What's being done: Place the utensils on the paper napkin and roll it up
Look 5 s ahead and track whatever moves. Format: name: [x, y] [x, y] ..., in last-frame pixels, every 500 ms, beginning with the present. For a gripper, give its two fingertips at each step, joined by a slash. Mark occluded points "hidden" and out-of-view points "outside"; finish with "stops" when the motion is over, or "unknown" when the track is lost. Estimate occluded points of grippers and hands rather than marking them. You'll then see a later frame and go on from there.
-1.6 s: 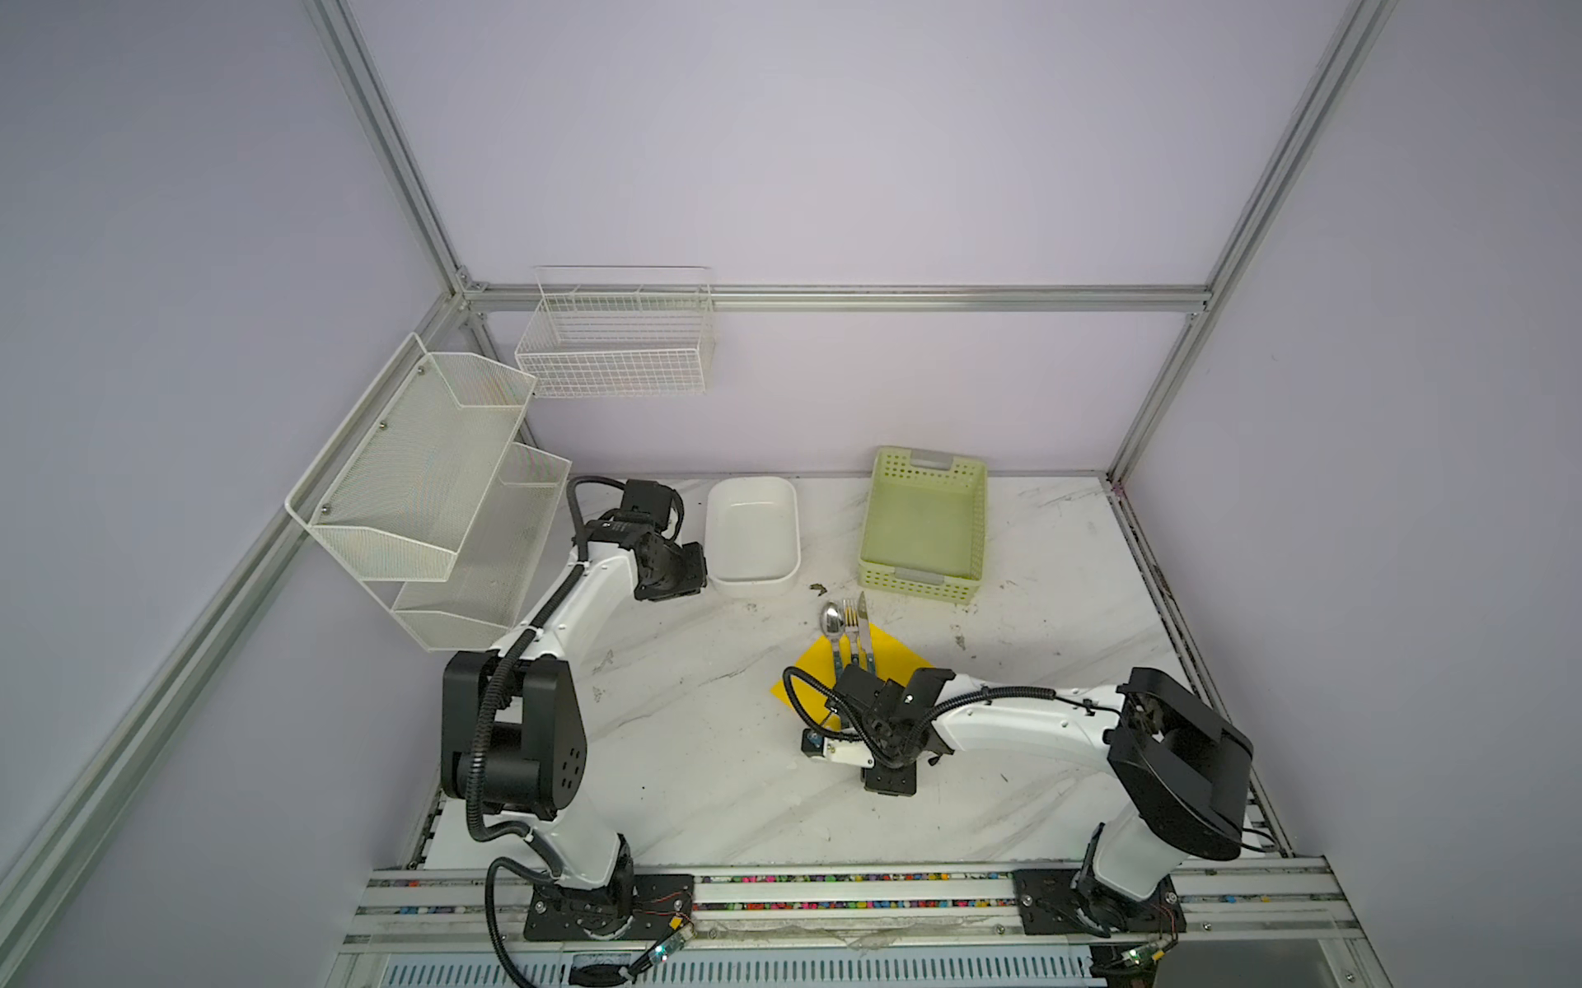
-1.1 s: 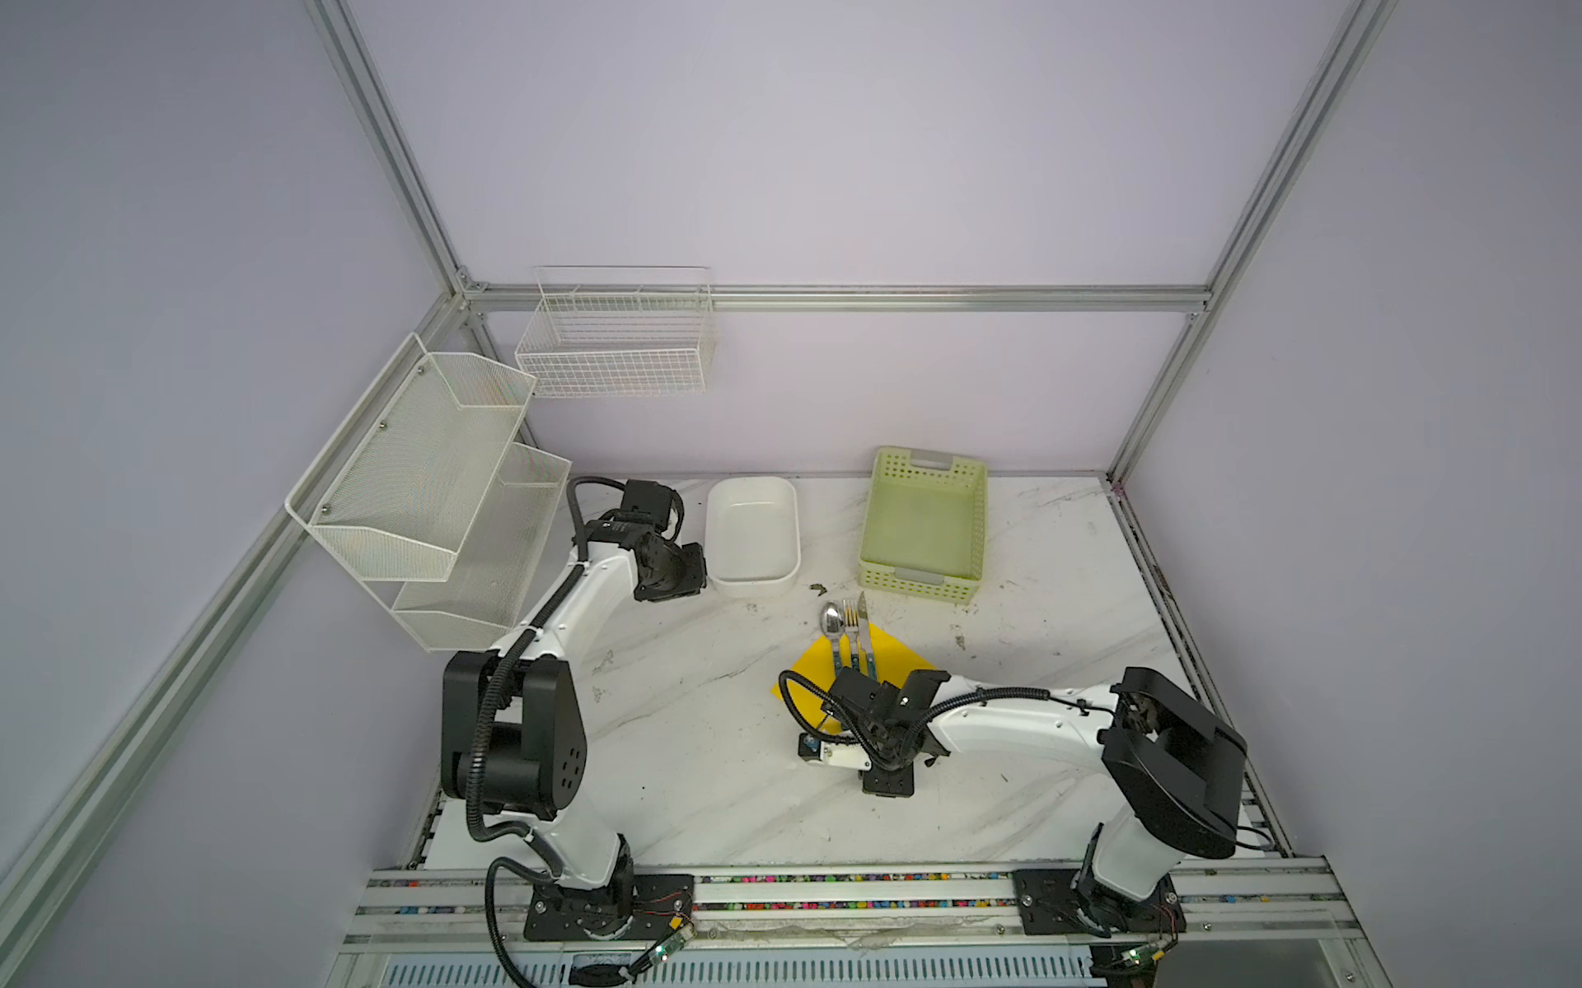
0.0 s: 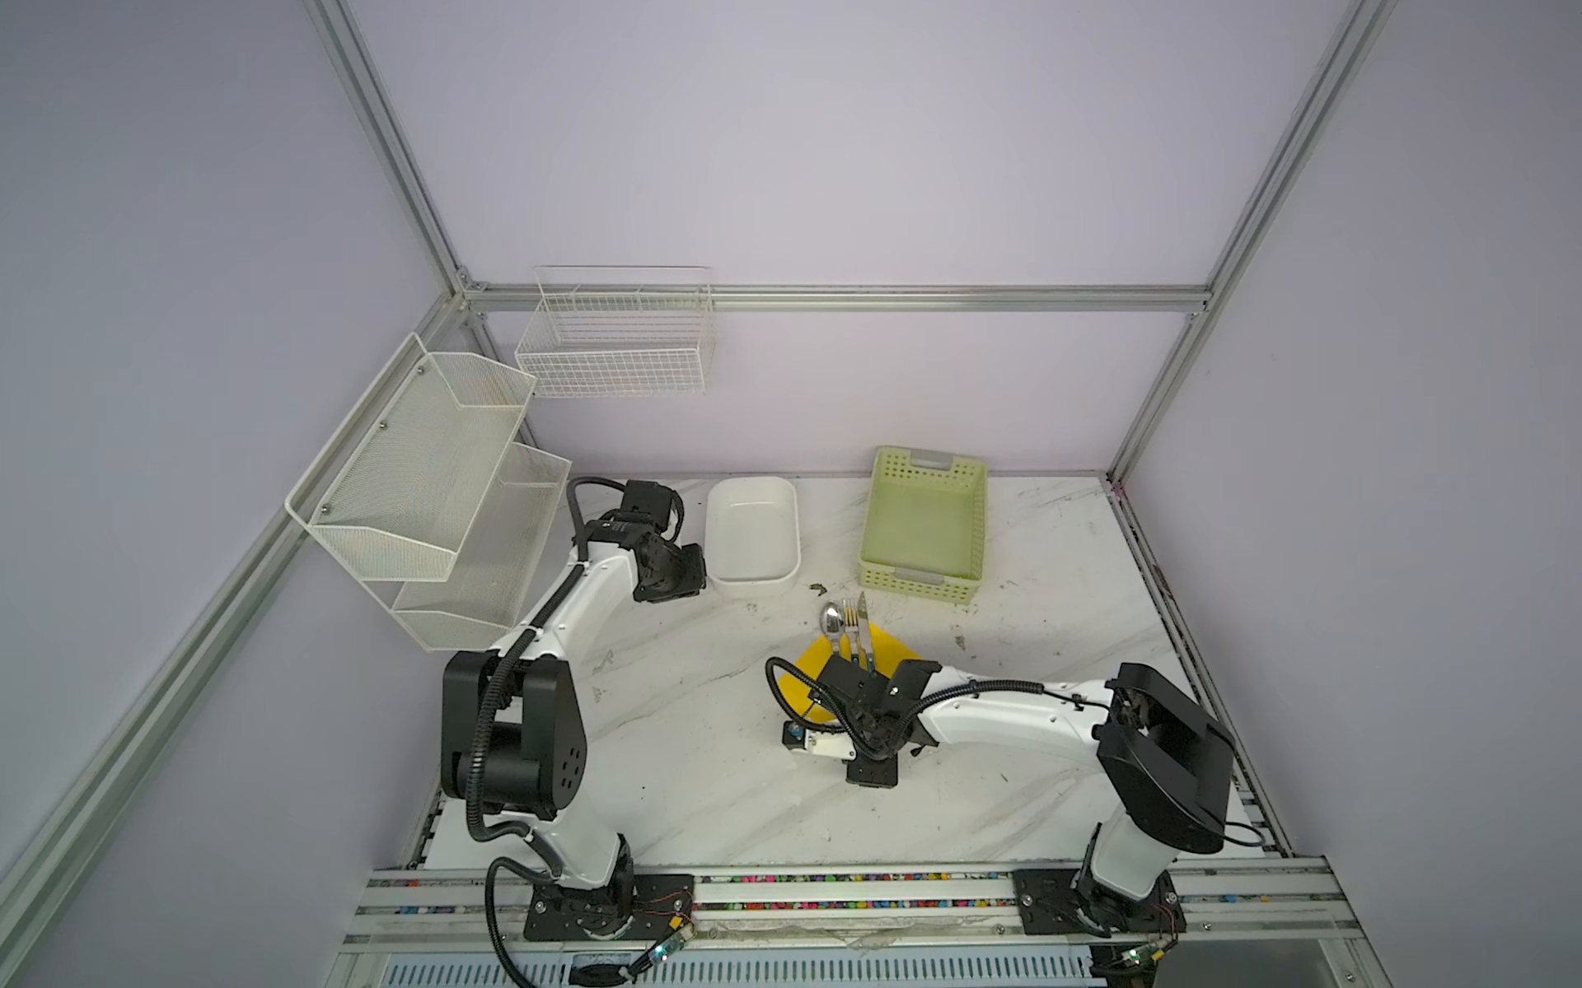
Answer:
robot's left gripper: [687, 585]/[700, 583] [687, 586]/[699, 583] [687, 586]/[699, 583] [686, 586]/[698, 584] [686, 586]/[698, 584] [686, 587]/[698, 584] [725, 624]/[732, 621] [792, 681]/[796, 680] [816, 721]/[818, 719] [837, 740]/[839, 739] [844, 738]/[845, 737]
robot's right gripper: [855, 764]/[855, 764] [865, 778]/[865, 759] [867, 775]/[867, 767] [866, 756]/[866, 756] [864, 739]/[864, 739] [860, 716]/[860, 716] [852, 696]/[852, 696] stops

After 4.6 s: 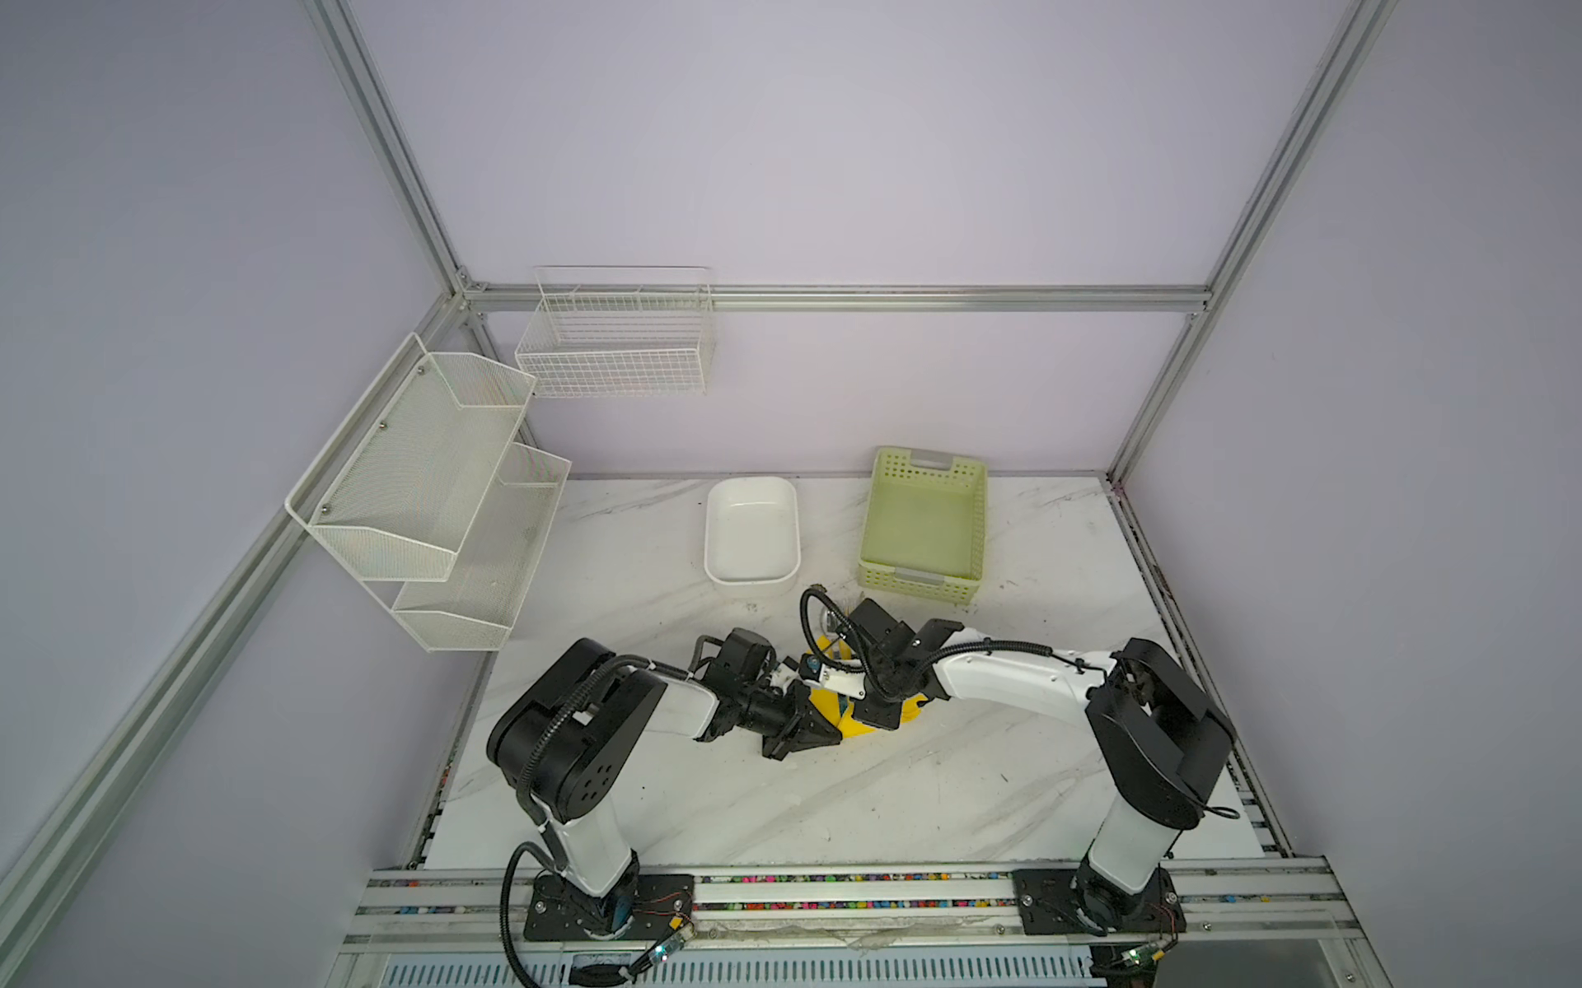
robot's left gripper: [840, 740]/[841, 739] [845, 737]/[845, 737] [846, 737]/[846, 736] [845, 737]/[846, 737] [843, 738]/[844, 737] [797, 741]/[800, 738] [790, 706]/[793, 703] [805, 704]/[807, 702] [797, 717]/[799, 715] [794, 712]/[797, 710] [799, 703]/[801, 701]
robot's right gripper: [857, 703]/[857, 703] [854, 696]/[854, 695] [858, 697]/[866, 678] [848, 717]/[854, 701] [849, 712]/[849, 711] [842, 713]/[842, 713] [831, 724]/[831, 724] [845, 700]/[845, 700] stops

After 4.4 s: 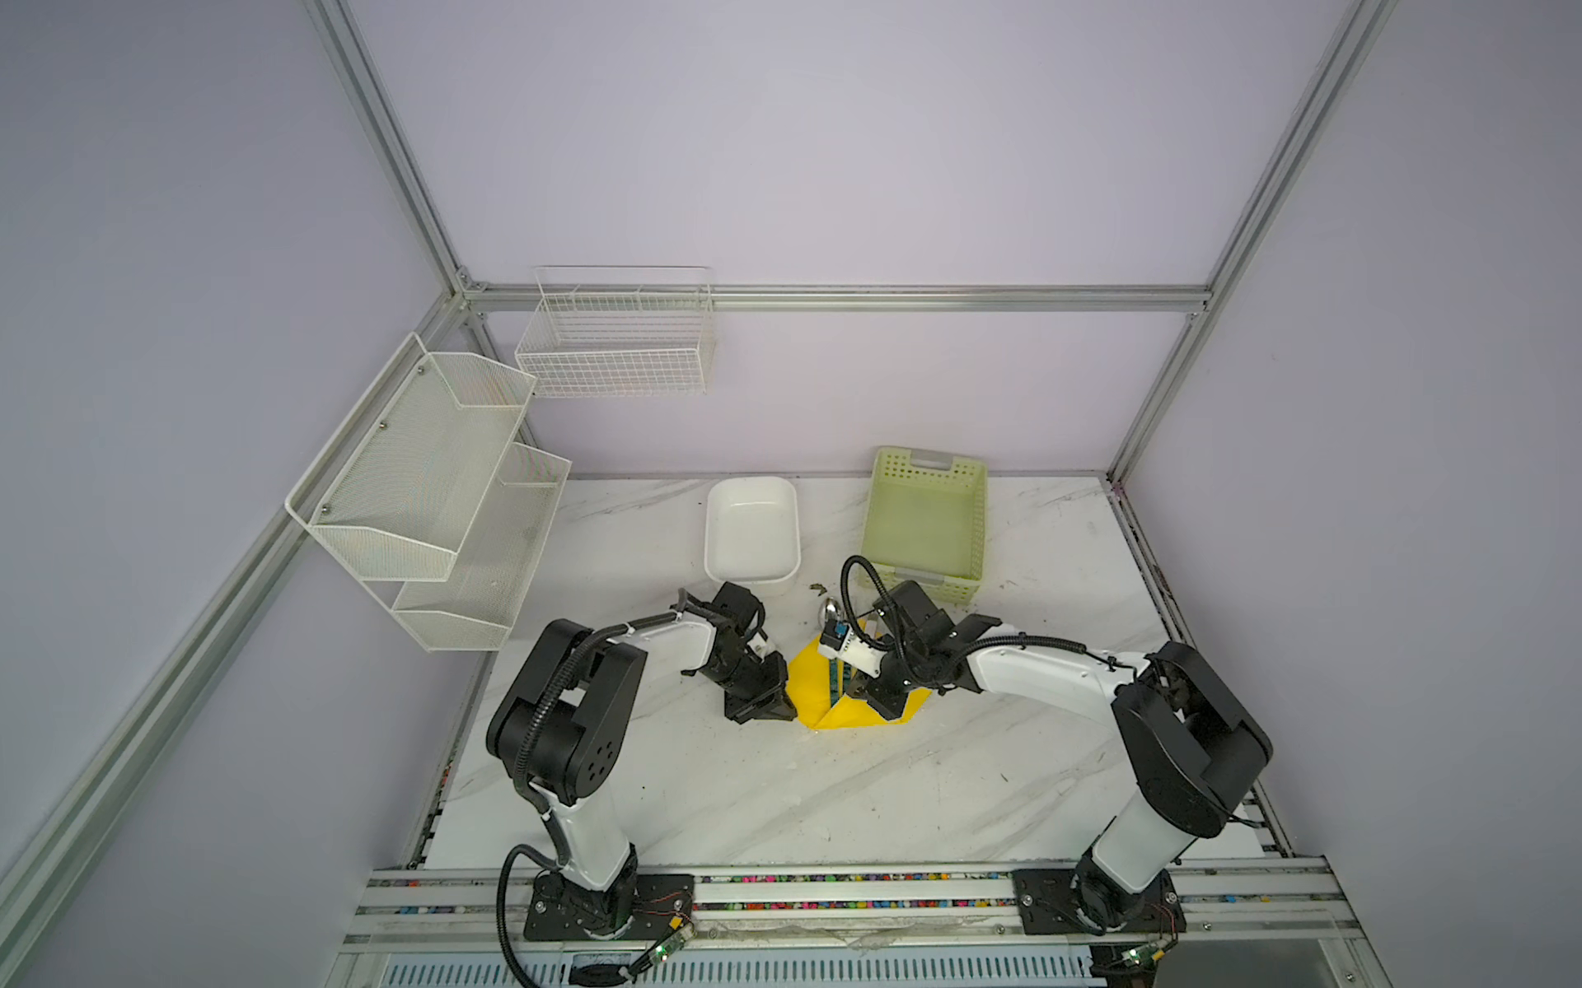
robot's left gripper: [794, 716]/[796, 715] [800, 698]/[802, 697] [799, 703]/[802, 702] [799, 703]/[802, 702] [822, 703]/[824, 702] [825, 723]/[827, 722] stops
robot's right gripper: [850, 693]/[850, 693] [851, 691]/[851, 691] [846, 682]/[847, 682] [845, 684]/[845, 684] [844, 684]/[844, 684] [844, 684]/[844, 684] [843, 685]/[843, 685] [842, 687]/[845, 679] [845, 654]/[848, 654] [867, 685]/[870, 686] [872, 642]/[883, 646]

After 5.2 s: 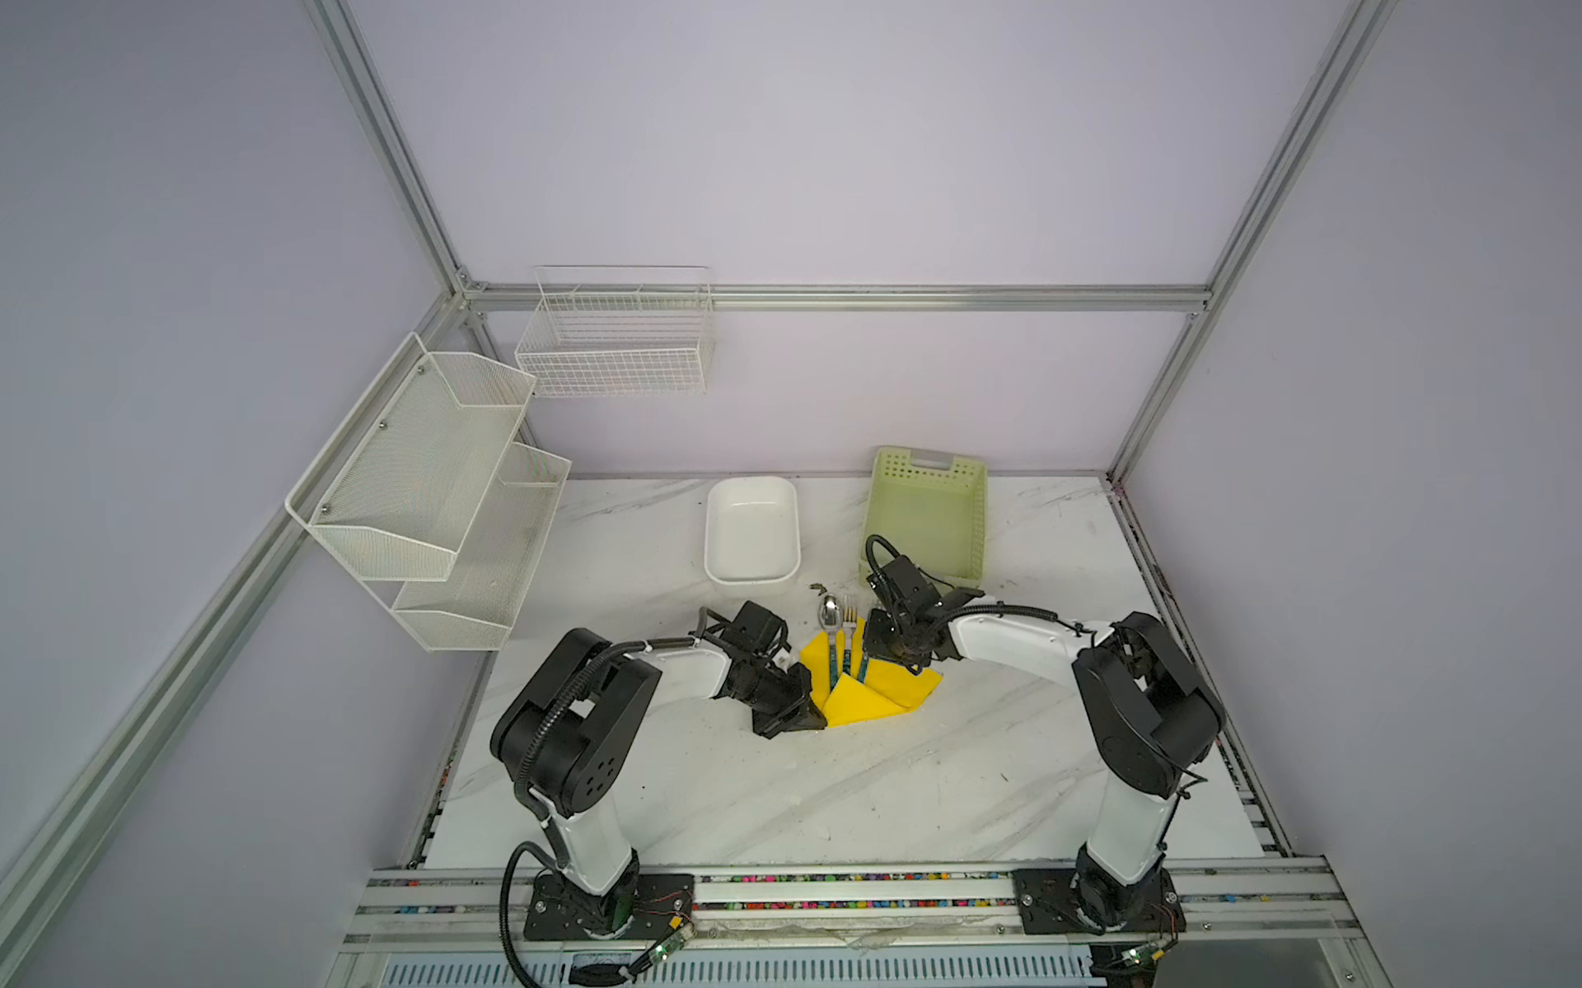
robot's right gripper: [871, 644]/[884, 647] [860, 653]/[872, 655] [863, 654]/[869, 655] [863, 653]/[868, 653] [860, 651]/[865, 651] [856, 651]/[867, 651] [859, 648]/[868, 649] [865, 712]/[865, 712] [871, 708]/[871, 708] stops

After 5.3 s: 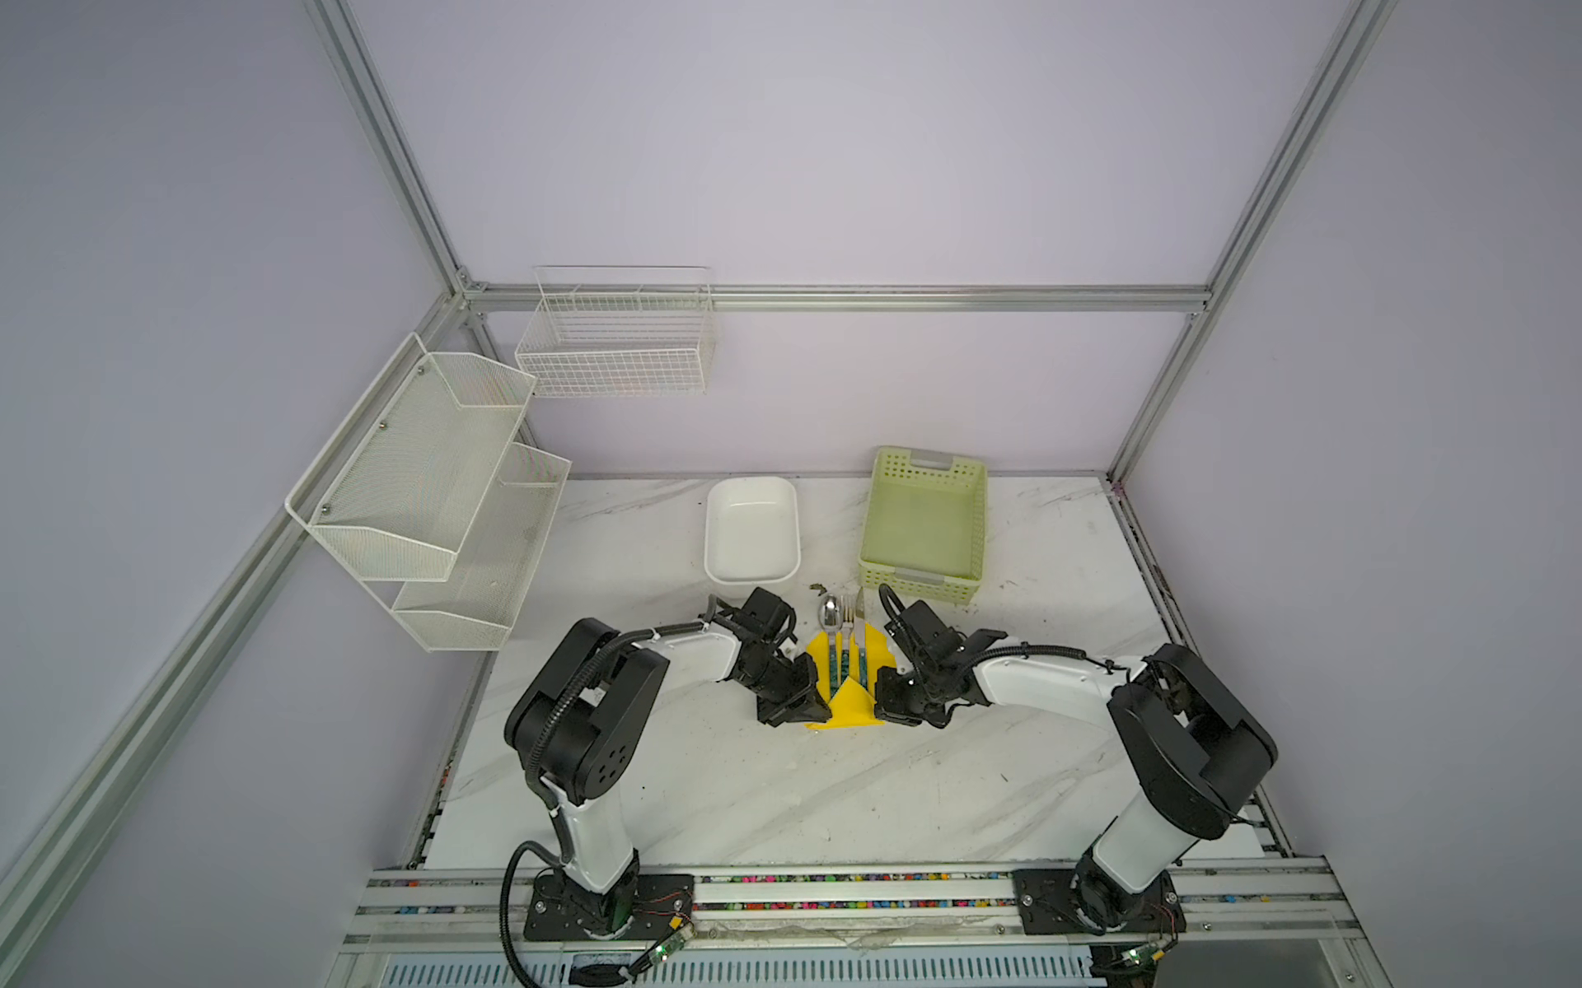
robot's left gripper: [827, 718]/[831, 715] [827, 720]/[830, 718] [827, 720]/[830, 718] [829, 711]/[833, 709] [852, 695]/[855, 693] stops

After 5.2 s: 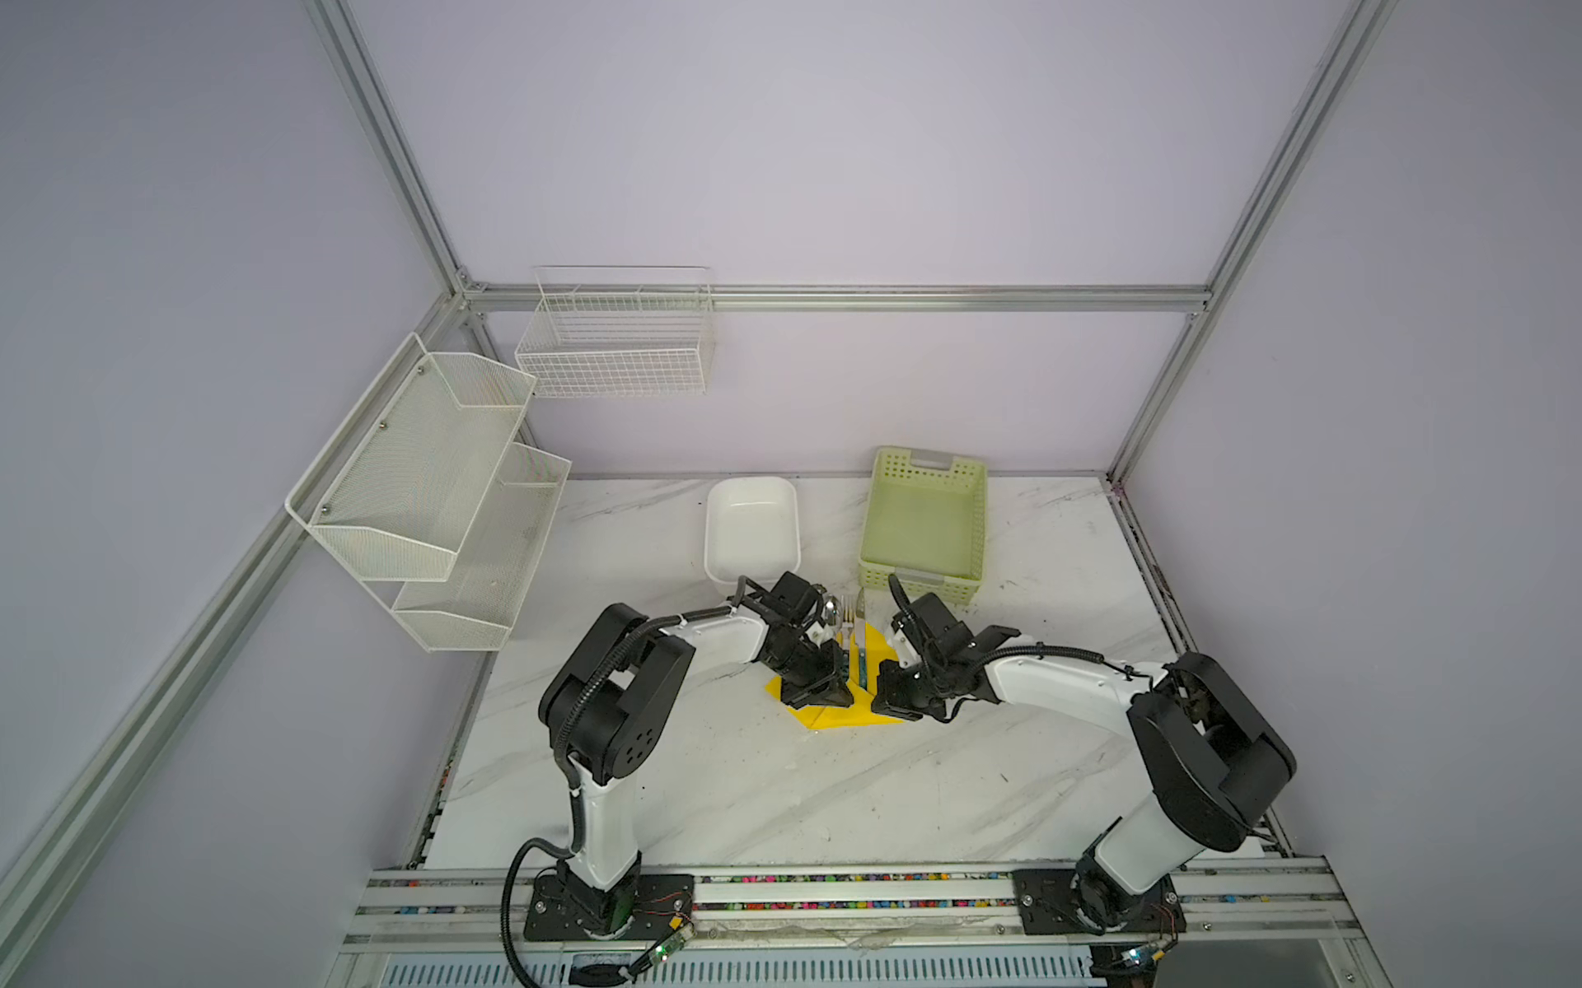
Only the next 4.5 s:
robot's right gripper: [874, 708]/[875, 708] [874, 718]/[875, 718] [876, 716]/[877, 716] [887, 694]/[893, 695] [925, 656]/[947, 664] [923, 667]/[945, 674] [896, 676]/[910, 686] [904, 661]/[918, 670] [914, 665]/[914, 665] [899, 661]/[899, 661]

